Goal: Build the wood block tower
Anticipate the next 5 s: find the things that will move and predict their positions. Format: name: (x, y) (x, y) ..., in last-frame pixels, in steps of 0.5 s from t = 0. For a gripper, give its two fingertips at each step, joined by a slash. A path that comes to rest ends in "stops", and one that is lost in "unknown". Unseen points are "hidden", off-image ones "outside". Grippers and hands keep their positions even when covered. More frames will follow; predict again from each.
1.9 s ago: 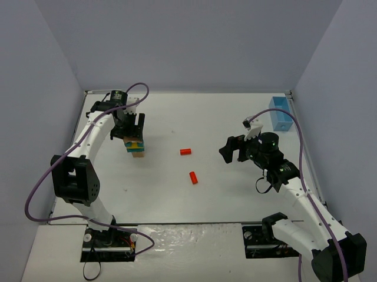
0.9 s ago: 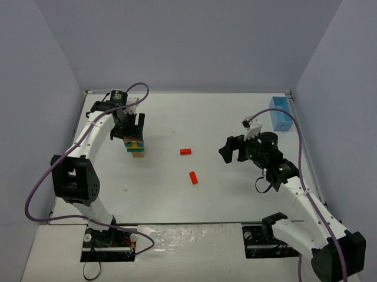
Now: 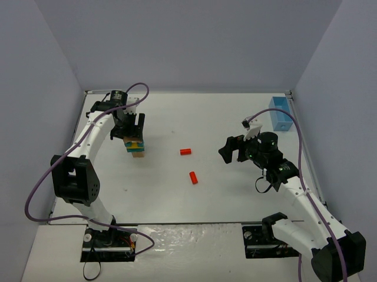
red cylinder block: (193, 177) (193, 177) (193, 177) (193, 177) (193, 177) (193, 177) (193, 177) (193, 177) hidden (183, 163) (182, 161)
left gripper: (121, 139)/(143, 139) (121, 139)/(143, 139) (121, 139)/(143, 139) (121, 139)/(144, 139) (118, 126)/(141, 129) (129, 141)/(153, 144) (125, 166)/(146, 162) (128, 168)/(149, 163) (134, 168)/(153, 164) (145, 163)/(163, 160) (160, 160)/(173, 157)
right gripper: (219, 151)/(227, 163) (219, 151)/(227, 163) (219, 151)/(227, 163) (219, 151)/(227, 163) (217, 152)/(227, 164) (213, 156)/(221, 166) (202, 181)/(192, 186) (199, 184)/(190, 187) (198, 184)/(192, 187) (188, 165)/(184, 172) (185, 158)/(180, 166)

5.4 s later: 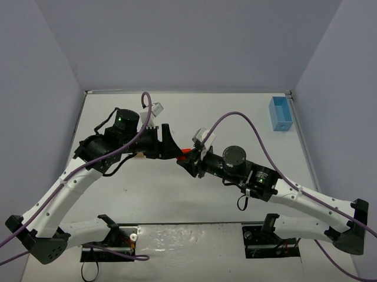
red cylinder block: (182, 159) (182, 160) (182, 160) (182, 160) (178, 161) (165, 156) (140, 142) (124, 132) stops
left gripper: (173, 158)/(183, 155) (174, 159)/(182, 155) (175, 159)/(182, 155) (176, 159)/(182, 156) (174, 160)/(178, 157) (162, 155)/(166, 152) (137, 141)/(142, 140) (121, 131)/(127, 130) stops
right gripper: (184, 155)/(177, 162) (185, 156)/(178, 164) (185, 157)/(178, 164) (186, 157)/(178, 165) (180, 167)/(186, 179) (184, 169)/(197, 183) (205, 156)/(211, 168) (220, 147)/(222, 158) stops

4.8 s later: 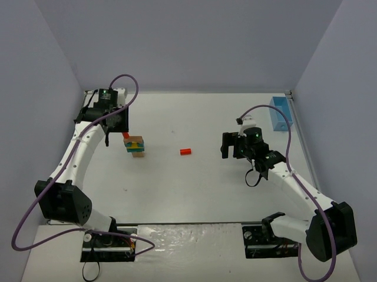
left gripper: (121, 132)/(128, 132) (123, 133)/(129, 133) (123, 133)/(130, 133) (123, 133)/(130, 133) (123, 133)/(130, 133) (123, 133)/(130, 133) (123, 134)/(130, 133) (123, 134)/(130, 133) (123, 134)/(130, 133) (121, 134)/(131, 133) (115, 136)/(127, 135)
right gripper: (221, 149)/(224, 158) (221, 149)/(224, 158) (221, 149)/(224, 158) (221, 149)/(224, 158) (221, 149)/(224, 158) (220, 149)/(224, 159) (220, 149)/(224, 159) (220, 149)/(224, 159) (220, 150)/(224, 159) (220, 150)/(224, 159) (206, 153)/(212, 161)

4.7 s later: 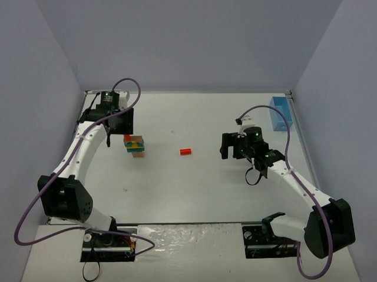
red cylinder block: (186, 152) (186, 152) (186, 152) (186, 152) (183, 158) (177, 165) (169, 158) (166, 155) (168, 156) stops
left gripper: (120, 134)/(133, 133) (112, 137)/(125, 136) (111, 151)/(124, 148) (111, 159)/(124, 156) (118, 159)/(130, 154) (129, 160)/(140, 153) (139, 164)/(153, 158) (147, 164)/(162, 158) (154, 160)/(166, 155) (162, 158)/(167, 154) (164, 157)/(167, 154)
right gripper: (220, 150)/(224, 159) (199, 155)/(207, 163) (185, 151)/(195, 163) (177, 148)/(188, 162) (177, 152)/(186, 164) (173, 158)/(180, 170) (171, 154)/(171, 164) stops

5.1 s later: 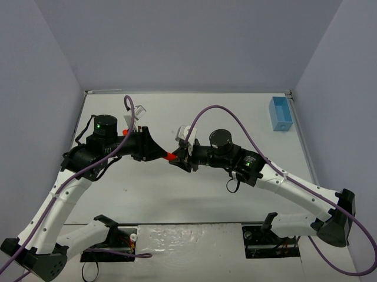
red cylinder block: (170, 156) (170, 157) (167, 156) (151, 140) (140, 134) (137, 133) stops
left gripper: (164, 157)/(167, 154) (164, 157)/(168, 154) (162, 157)/(166, 153) (148, 142)/(152, 138) (136, 132)/(143, 131) (133, 130)/(140, 130) stops
right gripper: (173, 153)/(169, 163) (173, 150)/(168, 166) (176, 146)/(168, 170) (191, 151)/(198, 165) (201, 151)/(209, 163) (203, 151)/(210, 163) stops

